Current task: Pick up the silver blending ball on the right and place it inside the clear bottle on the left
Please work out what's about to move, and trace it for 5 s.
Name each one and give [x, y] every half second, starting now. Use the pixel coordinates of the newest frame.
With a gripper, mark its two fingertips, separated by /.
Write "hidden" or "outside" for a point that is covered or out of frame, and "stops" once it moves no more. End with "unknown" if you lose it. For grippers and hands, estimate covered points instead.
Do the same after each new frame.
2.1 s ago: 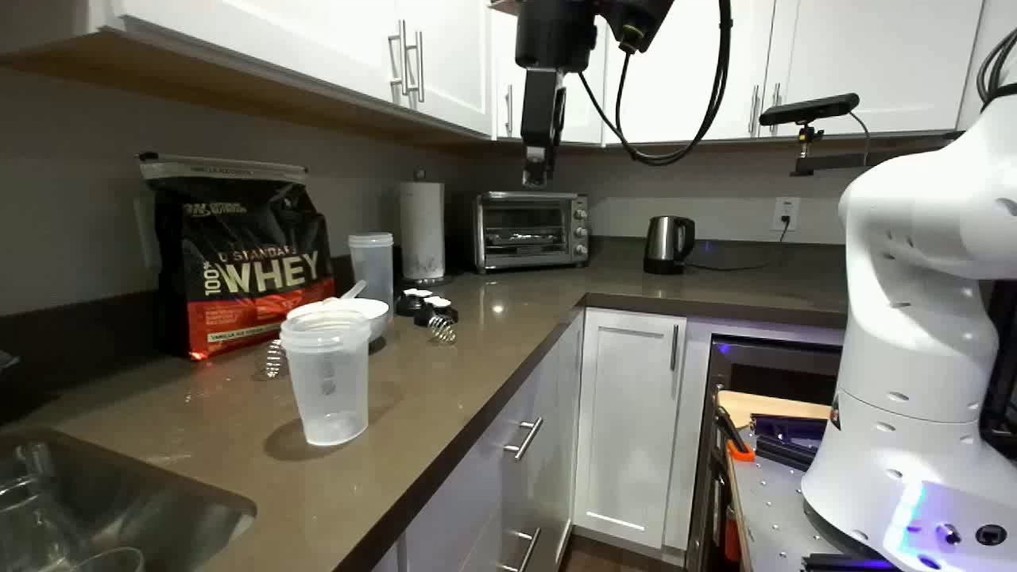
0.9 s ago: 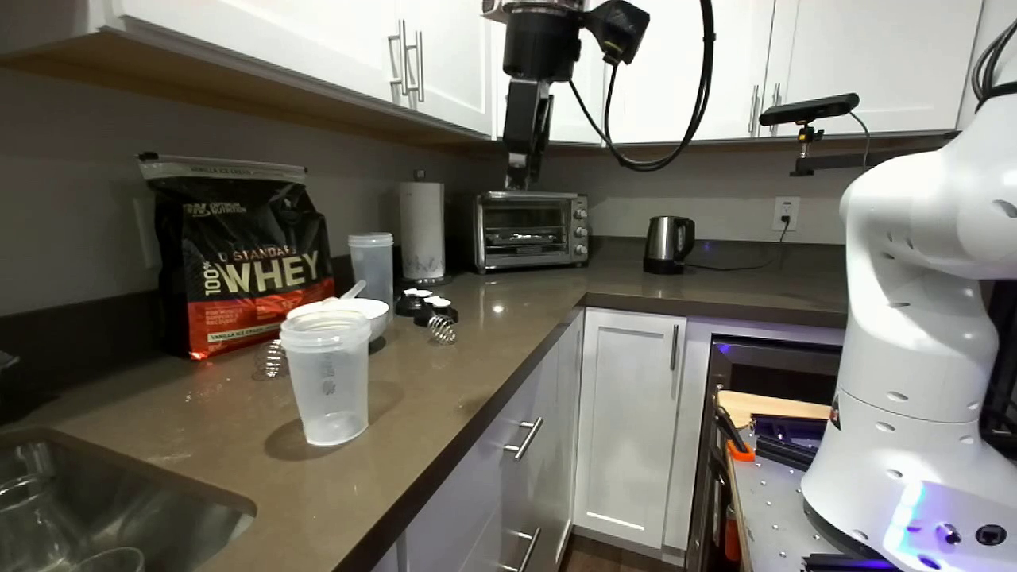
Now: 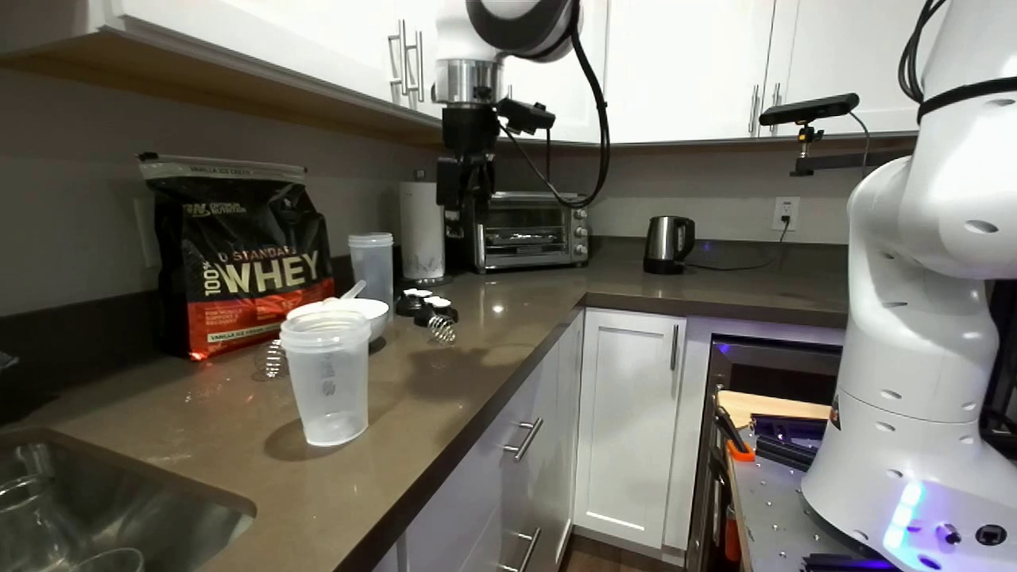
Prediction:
silver wire blending ball: [442, 329] [442, 329] [442, 329] [442, 329] [442, 329] [442, 329] [442, 329] [442, 329] [441, 328] [440, 327] [437, 305]
gripper: [481, 225]/[457, 237] [468, 241]/[442, 255] [464, 253]/[438, 268] [447, 279]/[421, 299] [452, 288]/[425, 308] [460, 306]/[433, 327] [460, 316]/[432, 335] [457, 324]/[434, 340] [455, 329]/[438, 340] [454, 328]/[436, 339] [442, 309]/[426, 319]

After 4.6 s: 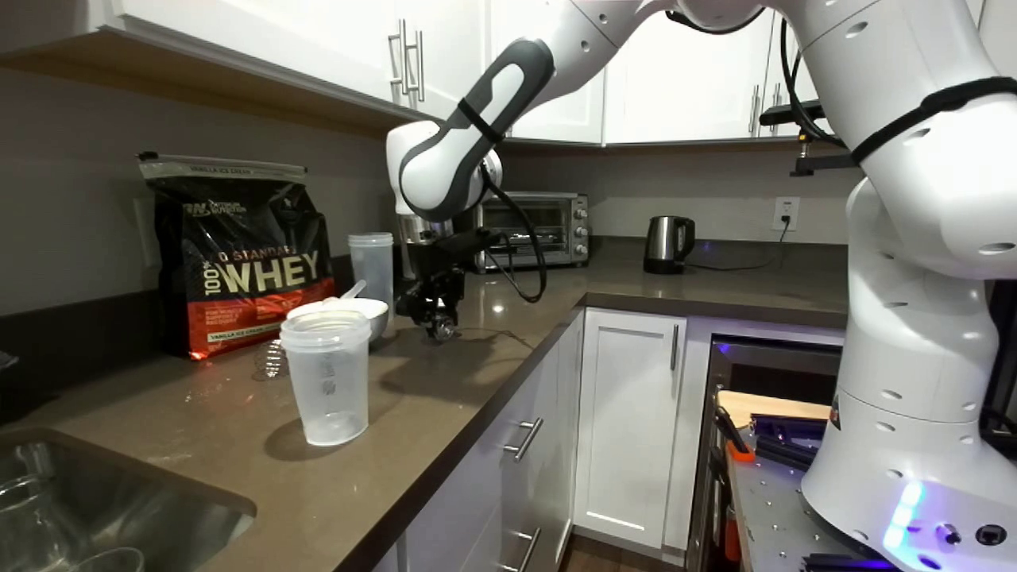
silver wire blending ball: [440, 327] [436, 300] [432, 272] [426, 256] [410, 253] [397, 297] [406, 375] [427, 374] [444, 381] [457, 392] [459, 396]
gripper: [452, 326]/[434, 337] [441, 304]/[424, 314] [443, 281]/[426, 290] [441, 261]/[423, 270] [419, 255]/[403, 264] [401, 251]/[385, 262] [385, 250]/[368, 263] [400, 254]/[378, 270] [428, 288]/[406, 309] [459, 315]/[437, 337] [505, 347]/[486, 367]

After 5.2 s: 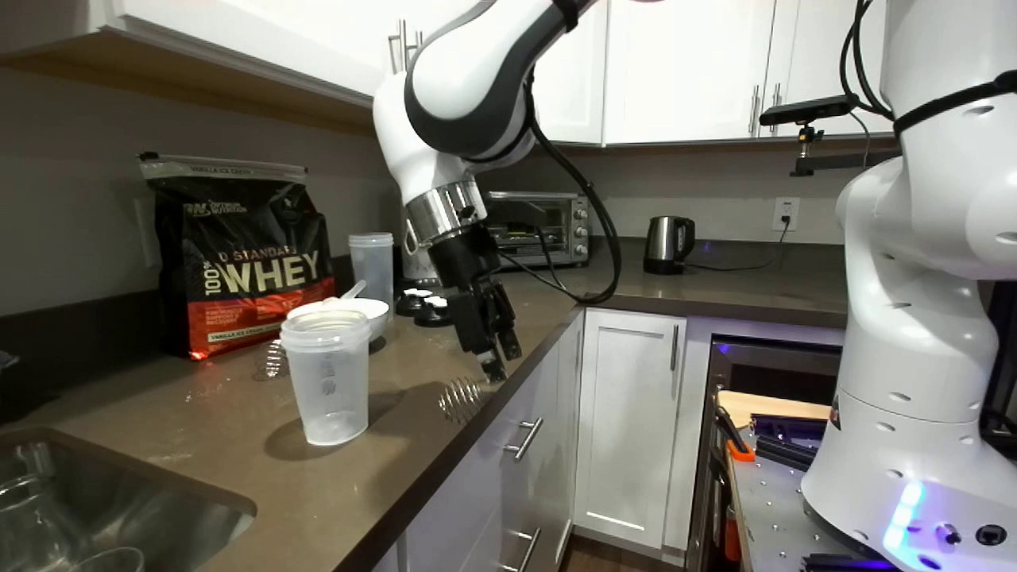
silver wire blending ball: [459, 397] [454, 394] [445, 389] [435, 387] [433, 386] [441, 384] [451, 381] [451, 381] [449, 378] [448, 375] [444, 366]
gripper: [515, 358]/[500, 381] [507, 383]/[496, 413] [482, 382]/[470, 416] [464, 373]/[451, 410] [452, 374]/[435, 410] [444, 380]/[427, 411] [442, 379]/[427, 404] [449, 367]/[427, 401] [463, 366]/[440, 400] [459, 376]/[445, 397] [451, 375]/[443, 386]

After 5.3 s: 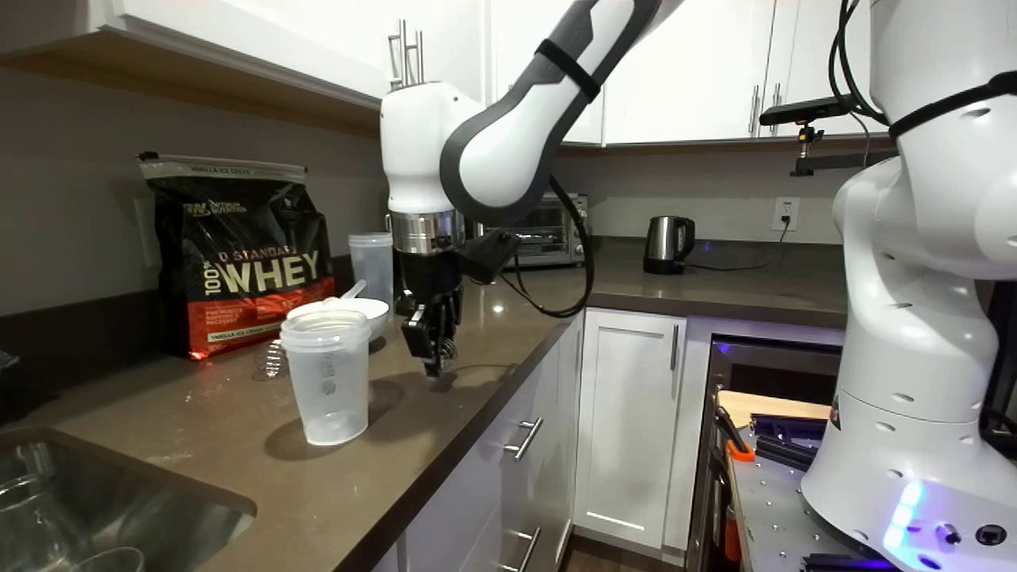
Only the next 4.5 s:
silver wire blending ball: [439, 353] [428, 328] [416, 296] [406, 265] [396, 253] [384, 255] [373, 256] [361, 259] [343, 291] [338, 404]
gripper: [447, 358]/[434, 374] [437, 335]/[423, 351] [426, 300]/[409, 314] [415, 275]/[398, 288] [403, 260]/[386, 271] [391, 264]/[373, 274] [380, 261]/[362, 273] [367, 269]/[348, 282] [347, 282]/[326, 298] [329, 286]/[300, 305]

